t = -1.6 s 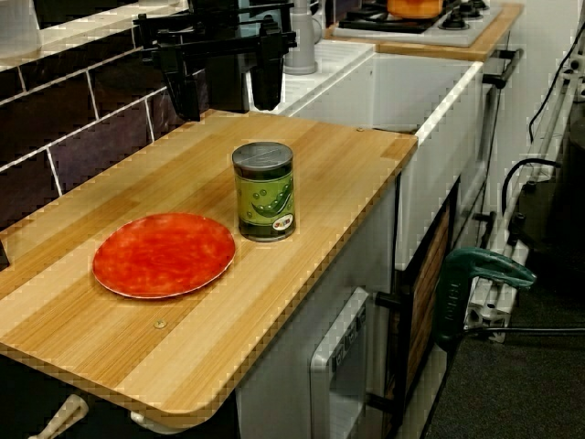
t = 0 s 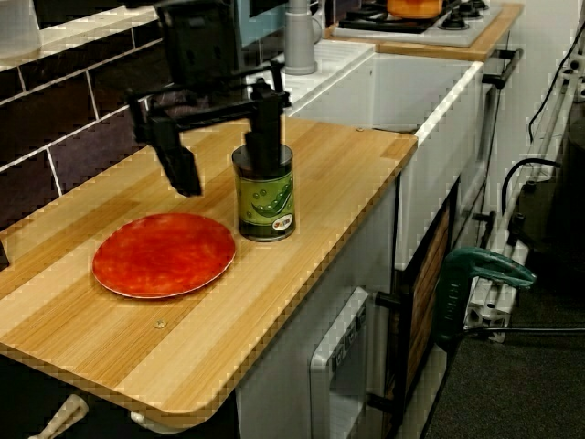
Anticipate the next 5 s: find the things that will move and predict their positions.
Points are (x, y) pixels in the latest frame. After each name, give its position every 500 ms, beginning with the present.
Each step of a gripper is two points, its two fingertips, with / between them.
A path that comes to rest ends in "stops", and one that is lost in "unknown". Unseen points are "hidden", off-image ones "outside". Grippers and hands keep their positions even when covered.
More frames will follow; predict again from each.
green can of peas: (264, 191) (264, 191) (264, 184) (262, 167) (261, 150) (277, 140) (293, 130) (305, 123) stops
black robot gripper: (192, 194)/(265, 174) (215, 201)/(288, 185) (230, 196)/(301, 181) (233, 170)/(298, 155) (235, 145)/(295, 130) (252, 134)/(311, 119) (270, 123)/(326, 109) (283, 114)/(338, 101) outside outside outside

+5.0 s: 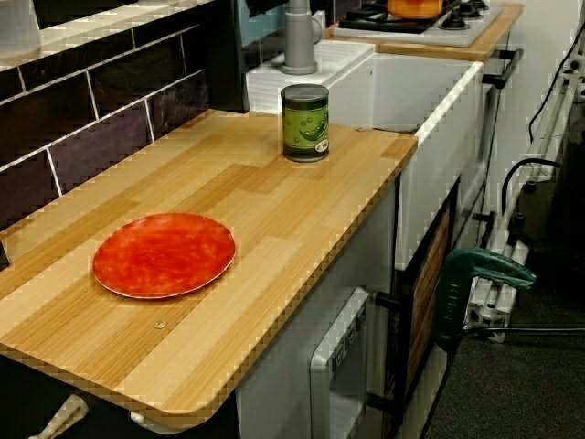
green can of peas: (305, 123) (305, 123) (305, 123) (305, 127) (304, 132) (297, 142) (287, 157) (285, 161) stops
black robot gripper: outside outside (291, 46)/(346, 46) (285, 77)/(341, 76) (279, 107)/(336, 107) (271, 126)/(328, 125) (261, 137)/(320, 135) (254, 121)/(314, 116) (248, 104)/(307, 97) (223, 113)/(289, 100) (226, 134)/(289, 115)

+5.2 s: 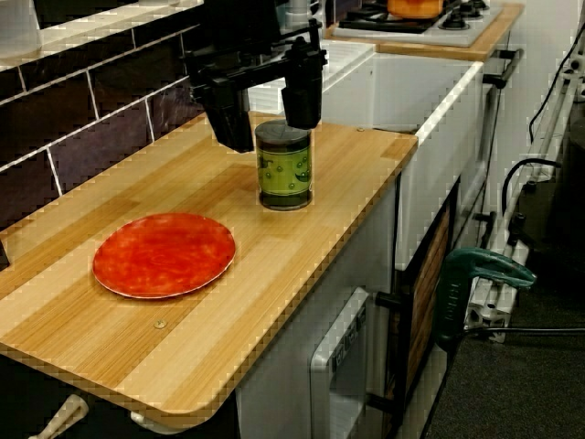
green can of peas: (283, 165) (283, 165) (283, 165) (283, 165) (283, 165) (281, 162) (278, 159) (277, 156) stops
black robot gripper: (244, 151)/(301, 128) (269, 157)/(321, 138) (283, 166)/(334, 150) (281, 176)/(331, 161) (276, 182)/(325, 168) (273, 169)/(322, 157) (271, 155)/(319, 145) (267, 144)/(317, 136) (261, 134)/(317, 129) (245, 160)/(298, 147) (237, 175)/(286, 157)

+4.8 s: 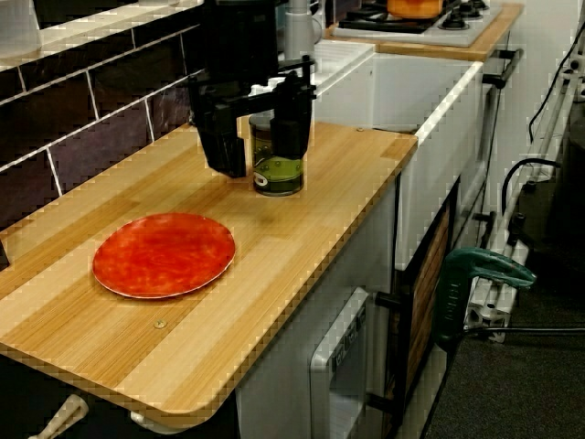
green can of peas: (277, 153) (277, 152) (277, 150) (276, 148) (275, 143) (275, 141) (277, 139) (278, 137) (279, 136) stops
black robot gripper: (236, 176)/(287, 157) (238, 173)/(285, 156) (240, 171)/(282, 154) (244, 164)/(285, 148) (249, 153)/(292, 138) (246, 145)/(293, 134) (237, 138)/(291, 132) (228, 131)/(289, 131) (230, 134)/(291, 134) (235, 138)/(294, 138) (243, 136)/(300, 136)

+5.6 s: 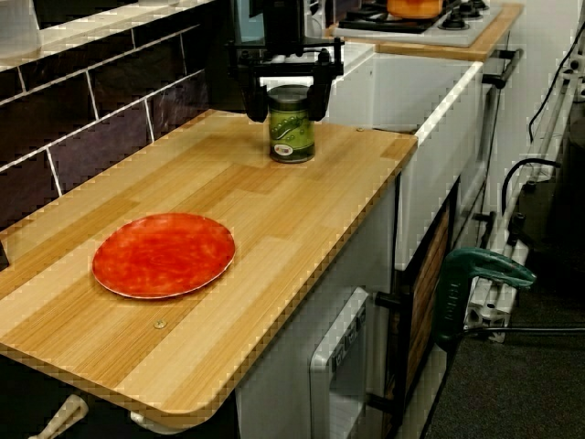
green can of peas: (291, 123) (304, 117) (307, 115) (307, 115) (307, 115) (307, 115) (307, 115) (307, 115) (298, 125) (283, 139) (261, 157)
black robot gripper: (260, 121)/(314, 120) (273, 115)/(326, 114) (268, 123)/(324, 120) (278, 91)/(333, 88) (288, 59)/(342, 57) (290, 53)/(344, 52) (289, 65)/(340, 64) (293, 85)/(345, 85) (277, 104)/(332, 104) (255, 121)/(314, 121) (229, 134)/(292, 134)

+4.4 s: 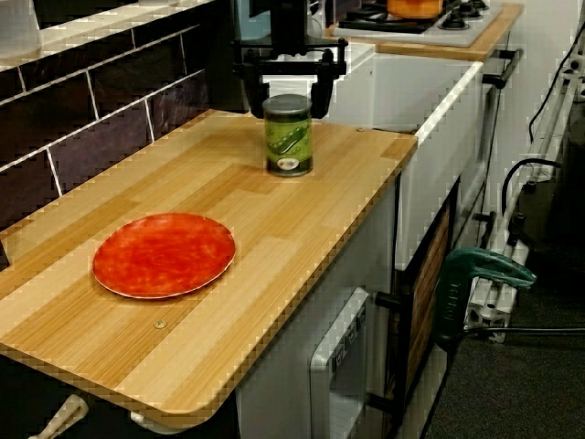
green can of peas: (288, 135) (266, 154) (243, 172) (243, 173) (243, 174) (243, 174) (243, 174) (243, 174) (243, 174) (247, 171) (257, 165)
black robot gripper: (261, 118)/(318, 118) (234, 132)/(297, 131) (208, 145)/(275, 145) (206, 135)/(271, 127) (204, 125)/(266, 110) (200, 130)/(255, 107) (186, 155)/(237, 126) (171, 189)/(221, 161) (165, 209)/(216, 185) (176, 205)/(225, 181) (186, 197)/(234, 174)

